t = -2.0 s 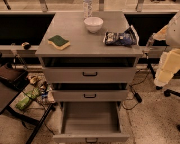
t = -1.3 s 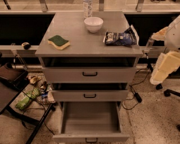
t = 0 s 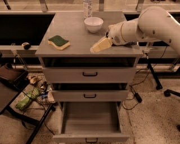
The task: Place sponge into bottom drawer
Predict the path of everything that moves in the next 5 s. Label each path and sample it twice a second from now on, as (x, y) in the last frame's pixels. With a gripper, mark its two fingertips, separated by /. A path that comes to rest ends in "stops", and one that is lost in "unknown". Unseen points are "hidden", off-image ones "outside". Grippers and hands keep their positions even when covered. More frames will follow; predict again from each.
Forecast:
green and yellow sponge: (59, 42) (59, 42) (59, 42) (59, 42) (59, 42) (59, 42) (57, 41) (60, 41) (66, 48) (72, 60) (79, 76)
robot gripper: (92, 51)/(109, 27) (83, 49)/(100, 27) (73, 48)/(90, 27) (63, 48)/(80, 29) (55, 50)/(72, 33) (55, 47)/(66, 37) (54, 46)/(62, 38) (58, 47)/(66, 38) (65, 55)/(72, 43) (72, 67)/(78, 54) (78, 85)/(84, 71)

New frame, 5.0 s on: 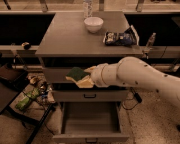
green and yellow sponge: (79, 76) (81, 81) (88, 91) (98, 102) (105, 107) (109, 109) (109, 109) (103, 111) (94, 116) (91, 120) (91, 121)
robot gripper: (78, 85)/(84, 71) (80, 89)/(87, 75) (86, 98)/(93, 85) (97, 108)/(103, 97) (105, 113)/(109, 102) (109, 115)/(113, 105) (109, 114)/(113, 105) (103, 116)/(106, 106) (94, 122)/(97, 112) (92, 125)/(94, 116) (91, 126)/(93, 118)

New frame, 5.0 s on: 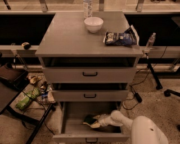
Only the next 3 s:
robot gripper: (91, 126)/(93, 118) (91, 126)/(93, 117) (92, 129)/(95, 115) (95, 133)/(99, 114) (104, 136)/(107, 115) (113, 140)/(115, 117) (119, 143)/(121, 118)

